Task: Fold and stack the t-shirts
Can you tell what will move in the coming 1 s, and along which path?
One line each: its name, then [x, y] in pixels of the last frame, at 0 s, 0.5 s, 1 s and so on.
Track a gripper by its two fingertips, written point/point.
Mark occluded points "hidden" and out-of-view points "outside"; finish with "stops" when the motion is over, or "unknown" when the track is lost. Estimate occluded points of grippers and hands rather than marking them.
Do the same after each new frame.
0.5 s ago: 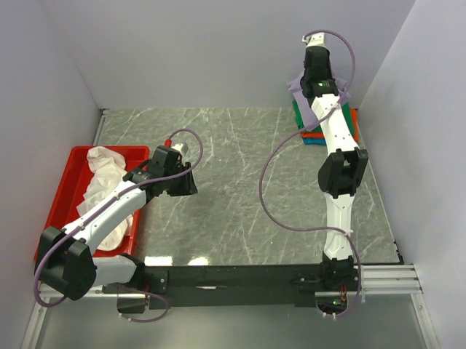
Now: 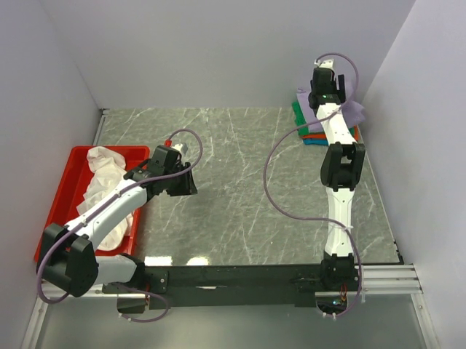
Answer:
robot's left gripper: [189, 192]/[197, 191] [188, 192]/[196, 191] [181, 185]/[190, 183]
robot's right gripper: [327, 99]/[344, 96] [324, 99]/[342, 99] [285, 104]/[305, 107]

